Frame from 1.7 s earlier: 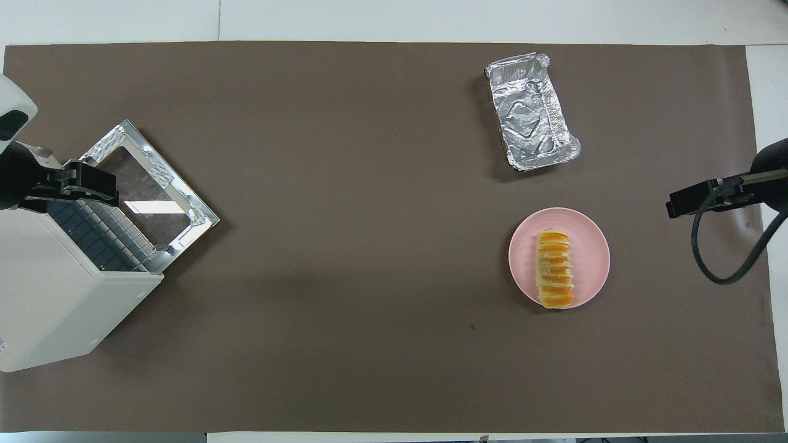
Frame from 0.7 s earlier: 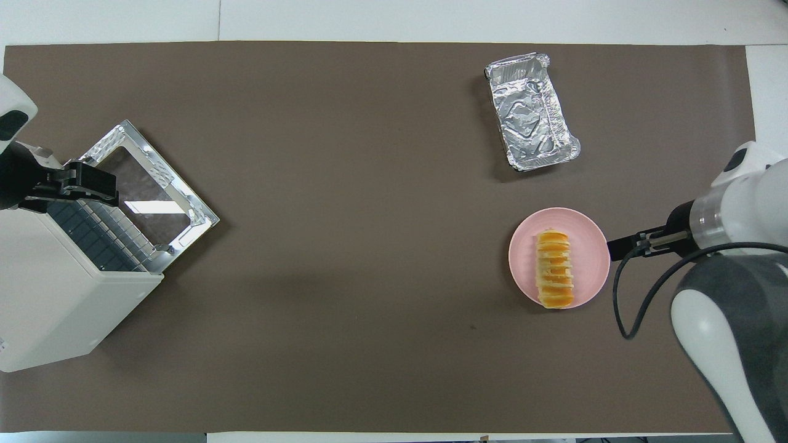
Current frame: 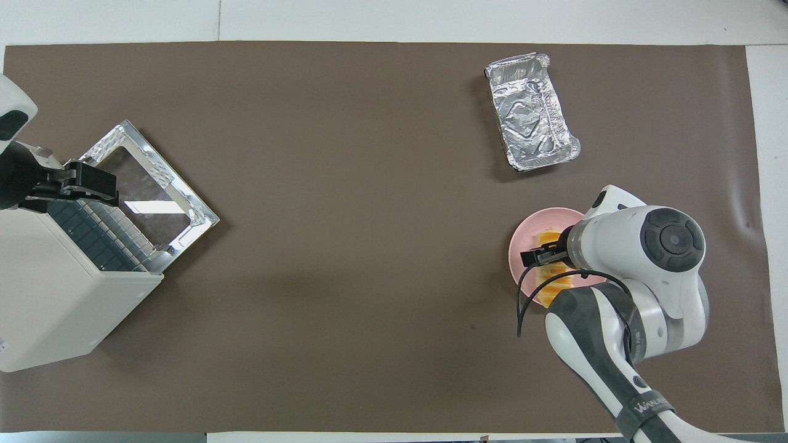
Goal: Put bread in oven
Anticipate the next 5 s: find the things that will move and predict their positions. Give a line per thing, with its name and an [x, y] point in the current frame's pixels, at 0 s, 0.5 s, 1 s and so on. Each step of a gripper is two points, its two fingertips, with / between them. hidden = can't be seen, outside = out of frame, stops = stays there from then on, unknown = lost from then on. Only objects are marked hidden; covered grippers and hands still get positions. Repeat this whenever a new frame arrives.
ridged golden bread: [555, 269] [555, 269] [554, 269] [553, 268] [559, 264] [573, 230] [574, 166] [554, 128] [531, 110] [528, 122] [529, 127]
robot's right gripper: [574, 243]/[531, 256] [573, 248]/[531, 260] [573, 247]/[531, 258] [565, 250]/[535, 257] [555, 252]/[548, 255] [577, 219]/[573, 221] [577, 144]/[572, 146] [552, 105]/[547, 107] [535, 94]/[531, 96] [528, 108]/[524, 110] [544, 106]/[518, 119]

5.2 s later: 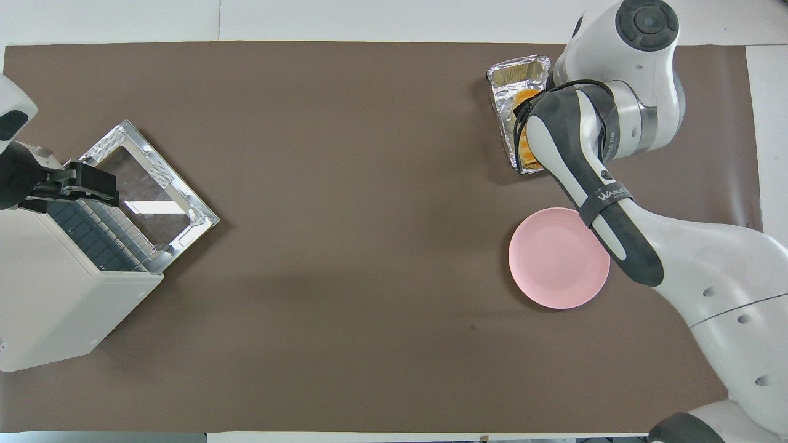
ridged golden bread: [531, 127] [532, 127] [533, 127] [534, 127] [538, 134] [495, 145] [419, 185] [366, 223] [353, 234] stops
aluminium foil tray: [532, 114] [532, 114] [532, 114] [533, 114] [534, 121] [493, 132] [415, 173] [361, 213] [348, 224] stops
robot's left gripper: [110, 197]/[43, 204] [110, 197]/[43, 204] [110, 197]/[43, 204] [110, 197]/[43, 204] [110, 197]/[43, 204] [110, 197]/[43, 204] [110, 197]/[43, 204] [110, 197]/[43, 204] [110, 197]/[43, 204] [114, 198]/[46, 204] [203, 209]/[137, 207]
robot's right gripper: [564, 95]/[524, 116] [590, 79]/[549, 101] [585, 100]/[546, 116] [566, 110]/[555, 115] [559, 119]/[558, 119] [527, 129]/[526, 130] [404, 191]/[403, 192] [376, 226]/[375, 226] [379, 225]/[378, 225] [404, 221]/[372, 220] [491, 188]/[440, 191]

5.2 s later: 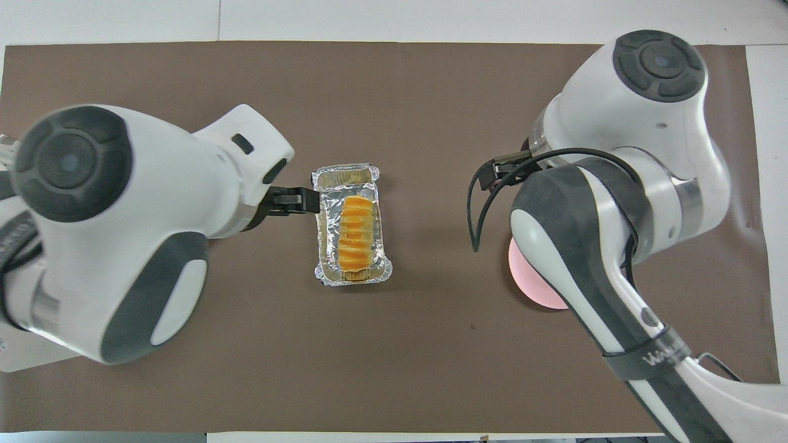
ridged golden bread: [356, 234] [356, 234] [357, 234] [358, 233] [303, 199] [214, 187] [120, 198] [93, 217] [85, 224] [89, 224] [92, 221]
aluminium foil tray: [350, 225] [350, 225] [351, 225] [352, 225] [296, 191] [206, 180] [109, 192] [85, 208] [77, 214] [82, 214] [85, 212]
robot's left gripper: [301, 202]/[240, 203] [401, 212]/[356, 217] [399, 231]/[378, 233] [385, 236]/[384, 236] [344, 189]/[344, 189] [220, 146]/[219, 147] [138, 171]/[137, 172] [116, 197]/[115, 197] [106, 203]/[106, 204] [105, 200]/[98, 205] [108, 175]/[74, 199]
robot's right gripper: [548, 177]/[495, 186] [660, 173]/[601, 191] [692, 202]/[631, 219] [727, 203]/[663, 215] [744, 201]/[678, 213] stops

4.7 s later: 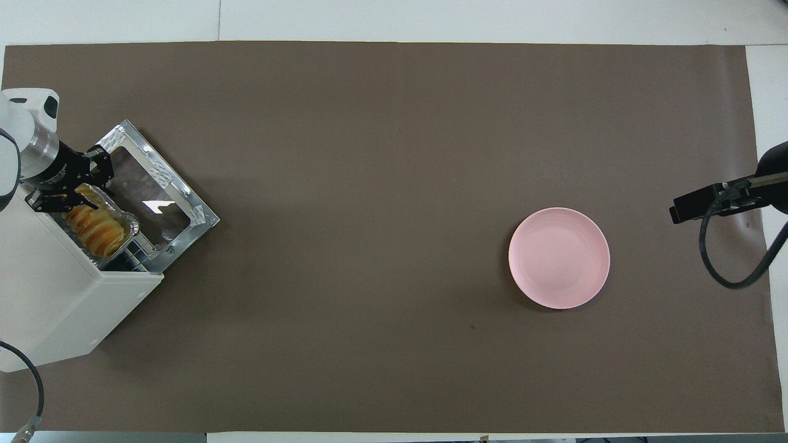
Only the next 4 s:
robot's left gripper: [106, 192]/[92, 203] [116, 159]/[69, 188] [103, 148]/[43, 169] [74, 204]/outside [110, 208]/[43, 205] [102, 210]/[34, 208] [101, 200]/[33, 202] [100, 190]/[32, 192] unknown

